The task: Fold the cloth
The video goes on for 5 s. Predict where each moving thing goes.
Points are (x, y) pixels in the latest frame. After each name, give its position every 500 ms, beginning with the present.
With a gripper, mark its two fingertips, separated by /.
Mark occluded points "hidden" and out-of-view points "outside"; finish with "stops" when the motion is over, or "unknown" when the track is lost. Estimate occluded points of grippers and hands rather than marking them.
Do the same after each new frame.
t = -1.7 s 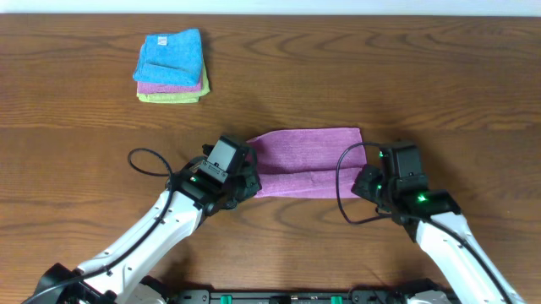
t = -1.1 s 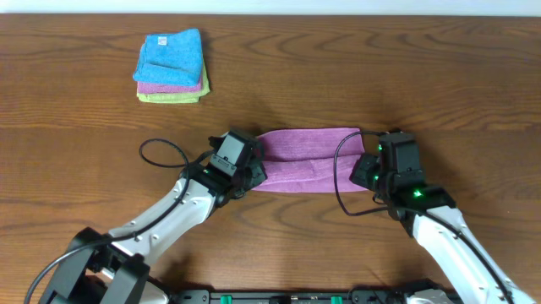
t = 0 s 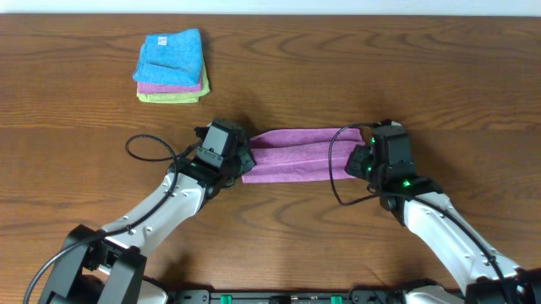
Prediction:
robot's left gripper: (246, 158)/(248, 157) (248, 158)/(249, 158) (247, 169)/(262, 161) (255, 164)/(266, 158) (252, 165)/(264, 158) (257, 161)/(258, 161) (259, 154)/(260, 154) (258, 152)/(259, 152) (246, 157)/(265, 143) (251, 167)/(275, 151) (274, 172)/(275, 172)
robot's right gripper: (357, 153)/(357, 153) (364, 155)/(364, 155) (364, 154)/(364, 154) (364, 154)/(364, 154) (364, 154)/(364, 154) (364, 154)/(364, 154) (364, 155)/(364, 155) (360, 152)/(360, 152) (346, 145)/(381, 156) (331, 162)/(348, 167) (335, 161)/(335, 161)

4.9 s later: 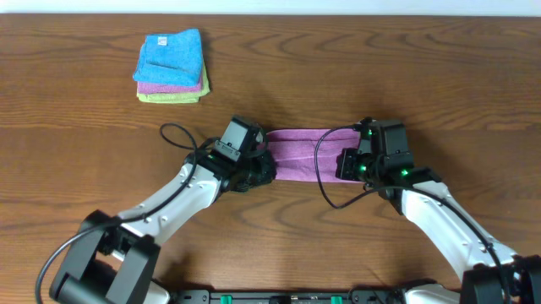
robot's right gripper: (338, 159)/(338, 159) (326, 170)/(326, 170) (321, 165)/(321, 165) (318, 155)/(318, 155) (319, 108)/(320, 108) (284, 145)/(284, 145) (281, 147)/(281, 147) (280, 139)/(280, 139) (286, 111)/(286, 111) (334, 111)/(334, 111) (339, 164)/(339, 164)

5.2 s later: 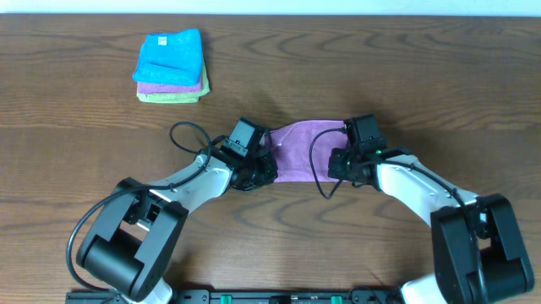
purple cloth: (314, 151) (312, 152) (308, 153) (306, 154) (307, 154) (308, 155) (311, 160) (315, 167) stops
robot's left gripper: (275, 176)/(276, 176) (267, 167)/(286, 156) (261, 151)/(279, 137) (261, 138)/(279, 121) (263, 136)/(281, 116) (266, 122)/(277, 99) (266, 111)/(274, 85) (269, 111)/(278, 91) (275, 115)/(292, 102) (266, 115)/(288, 111) (270, 121)/(293, 120)
robot's right gripper: (337, 167)/(337, 167) (332, 170)/(332, 170) (326, 173)/(326, 173) (327, 175)/(327, 175) (327, 176)/(327, 176) (328, 180)/(328, 180) (324, 182)/(330, 182) (302, 196)/(330, 191) (331, 187)/(358, 183) (359, 158)/(386, 157) (361, 159)/(386, 158)

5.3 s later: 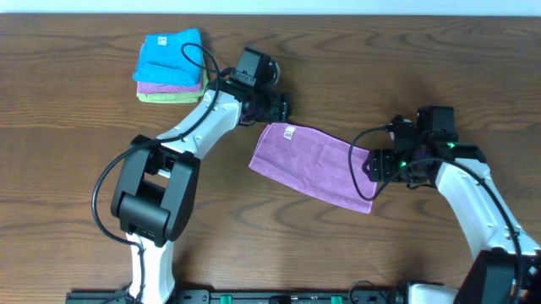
purple cloth: (315, 167) (315, 167) (315, 167) (315, 167) (315, 168) (315, 171) (312, 180) (311, 181) (308, 180) (303, 178) (297, 177)
robot's left gripper: (264, 110)/(289, 112) (251, 127)/(280, 131) (263, 126)/(275, 127) (280, 159)/(280, 159) (278, 162)/(278, 162) (272, 172)/(273, 172) (268, 198)/(269, 198) stops
robot's right gripper: (364, 167)/(390, 168) (365, 177)/(389, 180) (375, 188)/(383, 190) (371, 185)/(393, 191) (357, 193)/(376, 200) (358, 190)/(370, 196) (357, 191)/(369, 197) (364, 198)/(364, 198) (364, 181)/(364, 181) (345, 170)/(345, 170) (332, 169)/(332, 169)

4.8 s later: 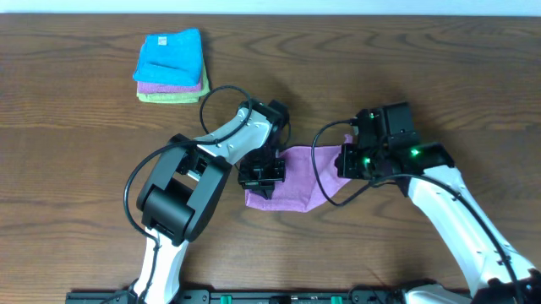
purple cloth: (299, 177) (294, 177) (288, 177) (283, 179) stops
robot's left gripper: (269, 198)/(270, 198) (270, 183)/(271, 182) (215, 136)/(216, 136) (181, 142)/(182, 142) (180, 141)/(181, 140) (179, 144)/(180, 143) (190, 152)/(191, 152) (233, 154)/(234, 155) (241, 157)/(242, 158) stops
robot's right gripper: (337, 163)/(337, 163) (325, 174)/(325, 174) (315, 177)/(315, 177) (282, 183)/(282, 183) (248, 193)/(277, 189) (252, 208)/(290, 208) (301, 224)/(346, 224) (387, 196)/(438, 202) (382, 188)/(437, 190) (396, 183)/(450, 192) (471, 208)/(515, 245)

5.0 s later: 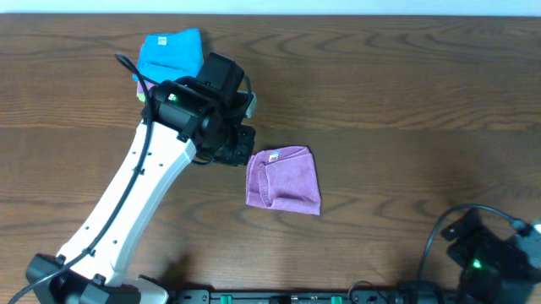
robot's left gripper: (242, 155)/(244, 156) (242, 154)/(245, 155) (233, 152)/(259, 157) (241, 173)/(283, 156) (217, 158)/(259, 141) (238, 154)/(271, 144) (260, 169)/(292, 168) (257, 166)/(282, 167) (264, 171)/(271, 172) (268, 172)/(268, 172) (268, 166)/(268, 166)
robot's right gripper: (474, 206)/(518, 244) (437, 222)/(478, 253) (430, 222)/(468, 251) stops

